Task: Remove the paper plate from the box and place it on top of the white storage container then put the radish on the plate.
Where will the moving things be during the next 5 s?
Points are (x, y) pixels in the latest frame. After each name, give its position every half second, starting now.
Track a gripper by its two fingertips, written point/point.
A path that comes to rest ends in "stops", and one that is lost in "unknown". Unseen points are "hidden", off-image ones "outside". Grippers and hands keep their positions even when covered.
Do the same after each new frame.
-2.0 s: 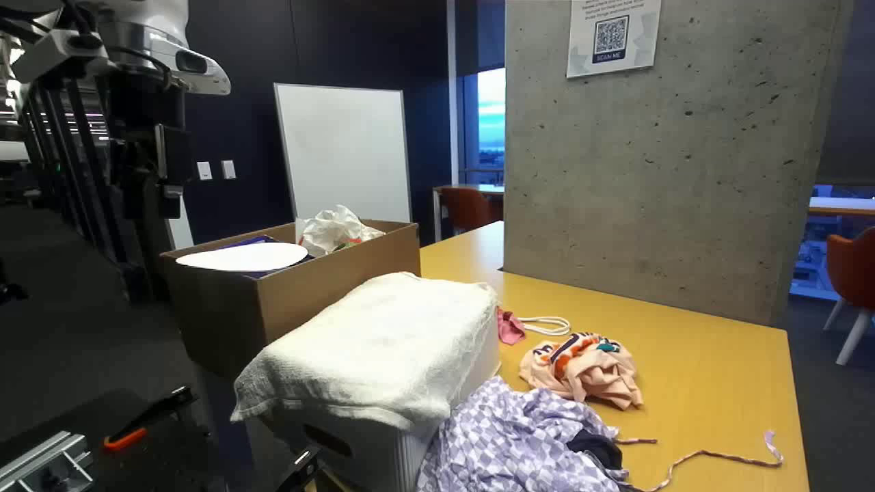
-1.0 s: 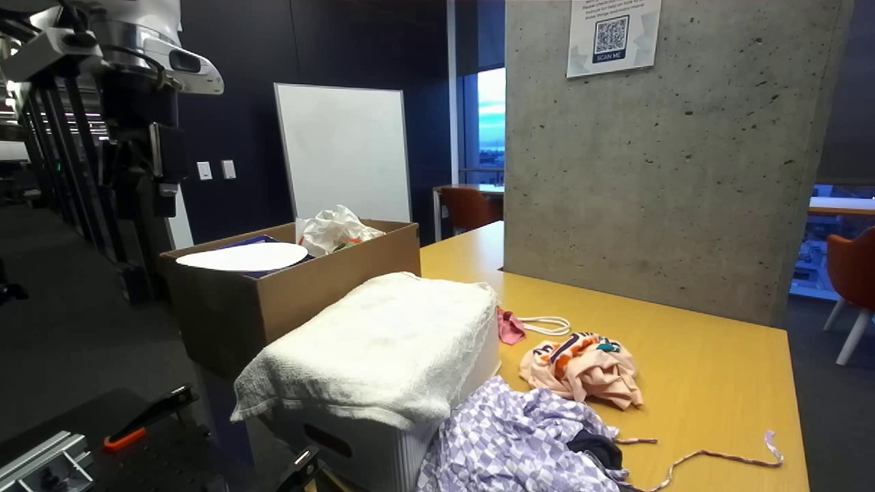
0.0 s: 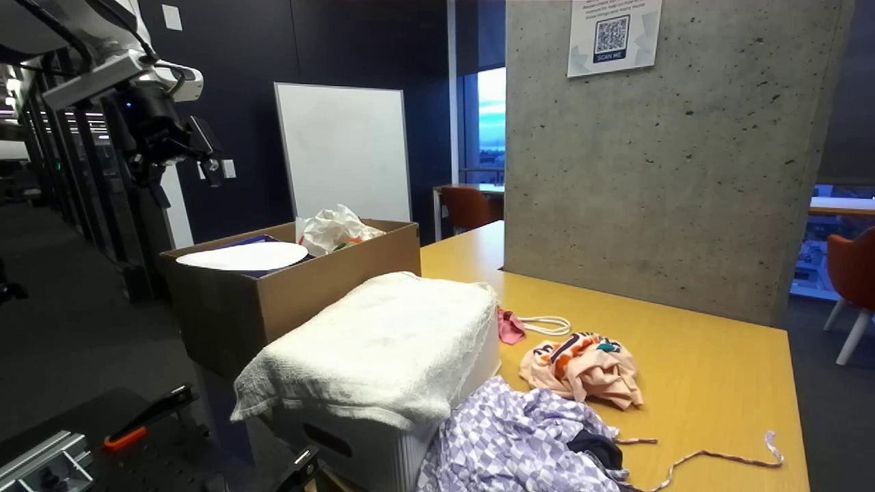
white paper plate: (242, 256) (242, 256) (242, 256) (242, 256) (242, 256) (242, 256) (246, 255) (254, 254) (259, 251) (272, 235) (295, 210)
gripper: (215, 185)/(169, 206) (217, 206)/(170, 229) (223, 228)/(179, 251) (209, 218)/(165, 241) (206, 232)/(161, 256) (230, 243)/(186, 269) (227, 241)/(190, 264) (216, 243)/(203, 252) (214, 230)/(213, 230) (243, 197)/(243, 197) (285, 157)/(285, 157)

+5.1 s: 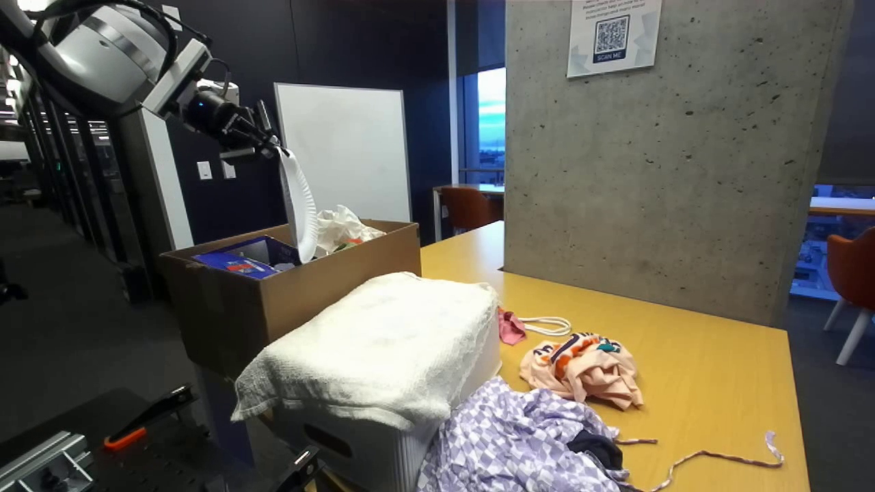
white paper plate: (298, 206) (351, 159) (361, 201) (364, 229) (367, 257) (371, 281) (382, 287) (389, 303) (382, 322) stops
gripper: (288, 153)/(287, 154) (306, 130)/(306, 131) (312, 169)/(312, 169) (318, 204)/(318, 205) (317, 224)/(316, 224) (321, 256)/(321, 257) (333, 258)/(332, 262) (339, 238)/(330, 266) (340, 187)/(324, 226) (371, 172)/(344, 196) (360, 166)/(325, 177)

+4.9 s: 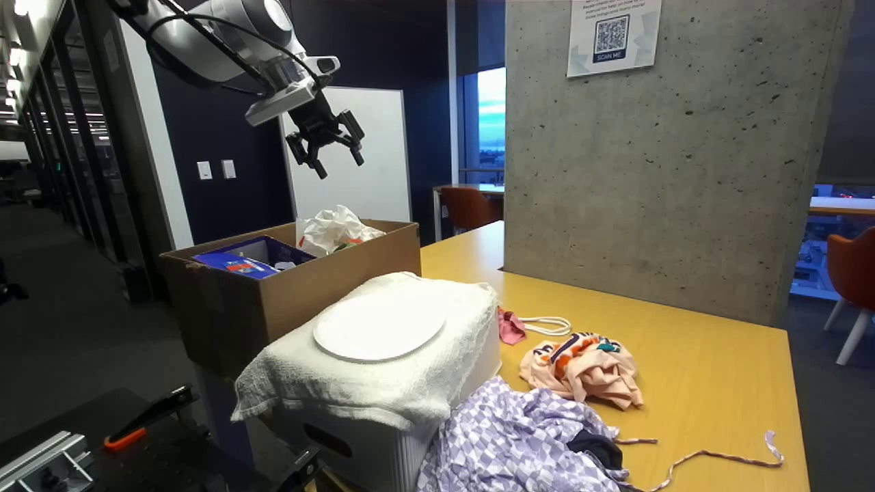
red plush radish with green leaves: (349, 250) (349, 250) (349, 250) (349, 250) (349, 251) (351, 246) (358, 213) (344, 180) (326, 224) (318, 264) (334, 290)
gripper: (361, 164)/(328, 177) (352, 193)/(315, 196) (358, 228)/(321, 228) (365, 252)/(329, 250) (356, 251)/(339, 250) (351, 252)/(348, 252) (361, 207)/(358, 207) (341, 155)/(337, 156) (316, 195)/(312, 195) (314, 252)/(310, 252) (333, 276)/(329, 276)

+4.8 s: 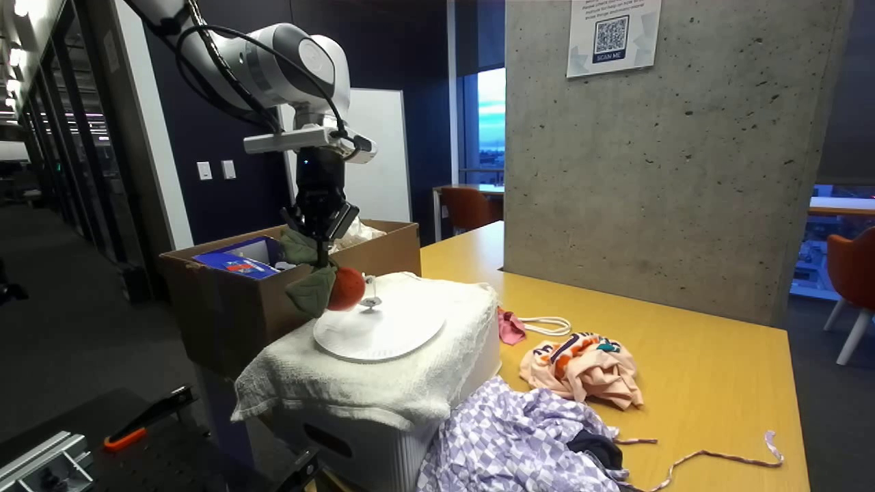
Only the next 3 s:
red plush radish with green leaves: (324, 282) (350, 303) (362, 308) (370, 307) stops
gripper: (323, 266)/(318, 266) (348, 288)/(344, 289) (358, 303)/(354, 303) (369, 288)/(366, 288) (371, 294)/(358, 295) (384, 284)/(350, 287) (384, 253)/(346, 259)

